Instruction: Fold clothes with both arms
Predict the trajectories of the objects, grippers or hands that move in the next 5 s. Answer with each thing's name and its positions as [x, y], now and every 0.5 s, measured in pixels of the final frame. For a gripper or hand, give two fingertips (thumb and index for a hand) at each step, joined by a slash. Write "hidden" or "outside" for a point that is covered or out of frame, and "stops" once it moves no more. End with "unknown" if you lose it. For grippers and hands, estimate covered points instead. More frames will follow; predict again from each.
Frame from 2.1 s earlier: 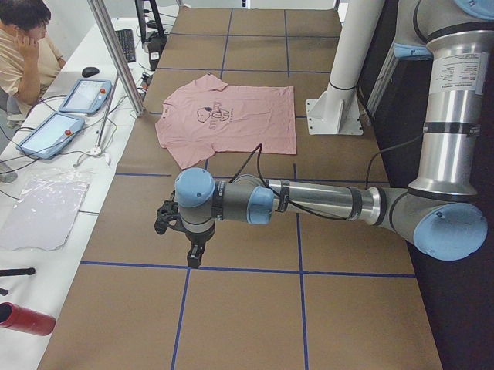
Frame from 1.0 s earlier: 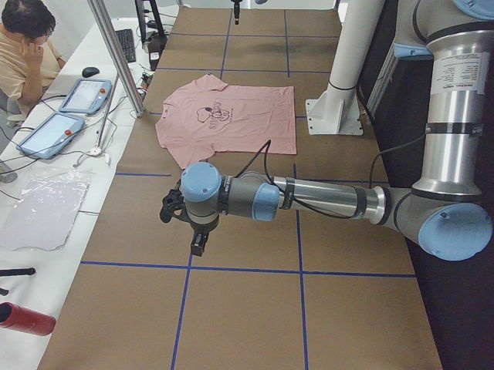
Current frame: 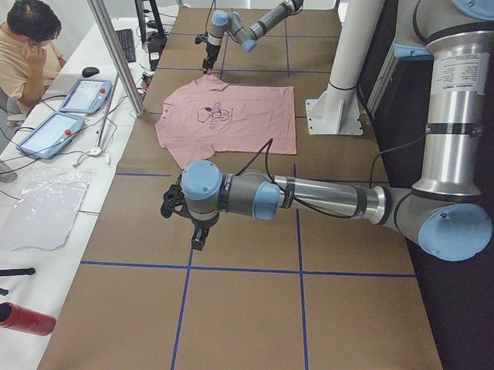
human hand on the left: [25, 46]/[31, 42] [20, 49]/[26, 45] [14, 52]/[22, 49] [7, 57]/[16, 59] [7, 61]/[16, 66] [11, 64]/[20, 70] stops
robot's left gripper: [202, 243]/[211, 216] [202, 242]/[212, 215] [203, 242]/[212, 215] [203, 242]/[212, 215] [202, 238]/[212, 212] [201, 235]/[211, 209] [197, 207]/[206, 182] [195, 168]/[200, 148] [188, 171]/[191, 155] [186, 174]/[189, 161] [185, 171]/[187, 163]
robot's right gripper: [205, 74]/[211, 70] [206, 76]/[210, 72] [207, 76]/[209, 73] [206, 77]/[207, 77] [200, 90]/[200, 89] [194, 93]/[195, 93] [188, 92]/[194, 88] [199, 72]/[206, 69] [206, 60]/[213, 58] stops

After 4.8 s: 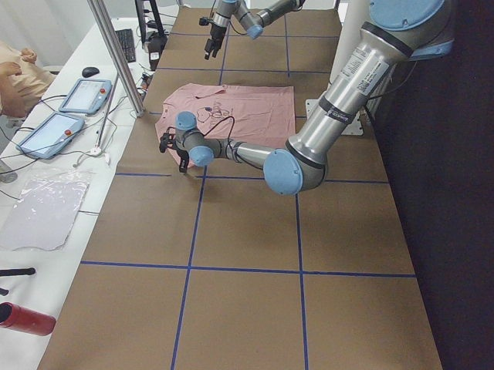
robot's left gripper: [185, 172]/[188, 162] [185, 161]/[185, 161] [192, 135]/[192, 135] [188, 131]/[188, 130] [194, 125]/[196, 114] [211, 124]/[213, 108] [212, 124]/[214, 109] [212, 124]/[214, 109] [212, 125]/[214, 110] [215, 126]/[216, 110] [259, 137]/[256, 123]
robot's right gripper: [206, 60]/[213, 58] [206, 60]/[213, 58] [207, 61]/[214, 59] [208, 61]/[214, 59] [212, 66]/[218, 63] [250, 80]/[257, 77] [280, 89]/[287, 84] [287, 91]/[293, 86] [289, 90]/[291, 89] [290, 88]/[290, 88] [291, 84]/[291, 84]

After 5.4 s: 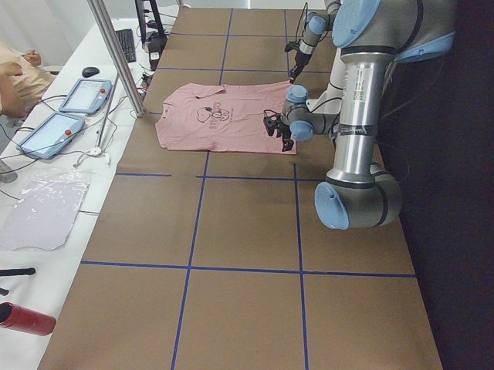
pink printed T-shirt: [227, 118] [227, 118] [227, 118] [227, 118] [227, 117] [231, 114] [231, 112] [219, 114] [209, 116] stops
robot's left gripper: [283, 151]/[278, 138] [295, 155]/[289, 143] [296, 156]/[291, 146] [296, 157]/[292, 148] [295, 150]/[294, 149] [299, 135]/[299, 135] [297, 119]/[297, 119] [238, 123]/[238, 123] [196, 128]/[196, 128] [179, 136]/[178, 136] [174, 142]/[174, 140]
robot's right gripper: [291, 84]/[291, 84] [291, 84]/[291, 84] [291, 84]/[291, 84] [291, 84]/[291, 84] [291, 84]/[291, 84] [292, 76]/[293, 76] [286, 63]/[286, 63] [241, 66]/[241, 66] [209, 66]/[209, 66] [196, 76]/[196, 76] [194, 81]/[194, 81]

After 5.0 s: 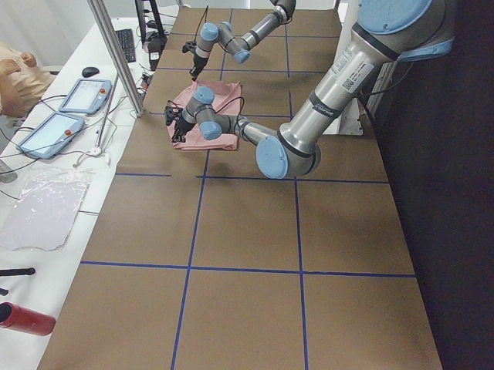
pink printed T-shirt: [206, 116] [206, 116] [206, 116] [206, 116] [206, 116] [207, 116] [208, 115] [240, 103] [265, 95] stops
robot's left gripper: [174, 142]/[174, 141] [177, 142]/[177, 137] [187, 141]/[186, 134] [187, 142]/[187, 134] [188, 142]/[187, 134] [188, 142]/[187, 134] [188, 142]/[188, 134] [189, 138]/[189, 131] [195, 131]/[194, 123] [234, 120]/[231, 111] [267, 130]/[262, 121]
robot's right gripper: [194, 81]/[194, 81] [193, 81]/[196, 78] [221, 80]/[226, 77] [236, 82]/[241, 79] [237, 85]/[242, 82] [238, 84]/[239, 83] [242, 80]/[242, 79] [279, 70]/[279, 70] [311, 67]/[311, 67] [275, 66]/[280, 63] [239, 60]/[247, 58]

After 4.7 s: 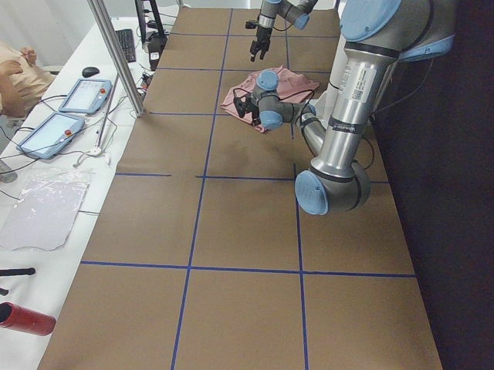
pink printed T-shirt: [269, 96] [269, 96] [269, 96] [269, 96] [269, 96] [261, 102] [251, 110] [239, 117] [226, 124] [216, 129] [216, 129]
human hand on the left: [13, 63]/[22, 70] [13, 63]/[22, 70] [13, 64]/[22, 71] [13, 64]/[22, 71] [13, 64]/[22, 71] [13, 64]/[22, 71] [13, 65]/[22, 72] [14, 64]/[20, 65] [15, 64]/[17, 59] [17, 63]/[15, 53] [19, 64]/[19, 54]
robot's left gripper: [250, 123]/[246, 113] [270, 131]/[266, 121] [268, 132]/[264, 123] [266, 131]/[262, 123] [263, 130]/[263, 129] [248, 131]/[248, 131] [209, 131]/[209, 131] [169, 130]/[168, 130] [173, 125]/[172, 120] [182, 124]/[181, 118] [183, 123]/[183, 117]
robot's right gripper: [255, 63]/[263, 61] [237, 59]/[245, 57] [236, 59]/[244, 57] [236, 60]/[244, 57] [236, 60]/[244, 58] [236, 61]/[244, 58] [236, 61]/[244, 59] [236, 62]/[244, 59] [244, 75]/[251, 73] [260, 96]/[267, 93] [261, 105]/[267, 101]

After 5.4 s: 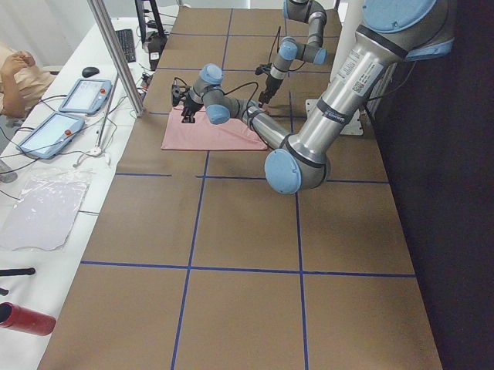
robot's left gripper: [184, 123]/[183, 117] [184, 124]/[184, 117] [184, 123]/[184, 117] [184, 123]/[184, 117] [185, 123]/[185, 117] [211, 124]/[210, 116] [252, 137]/[249, 127] [260, 142]/[256, 133] [263, 148]/[259, 139] [269, 150]/[264, 141] [269, 149]/[265, 141]

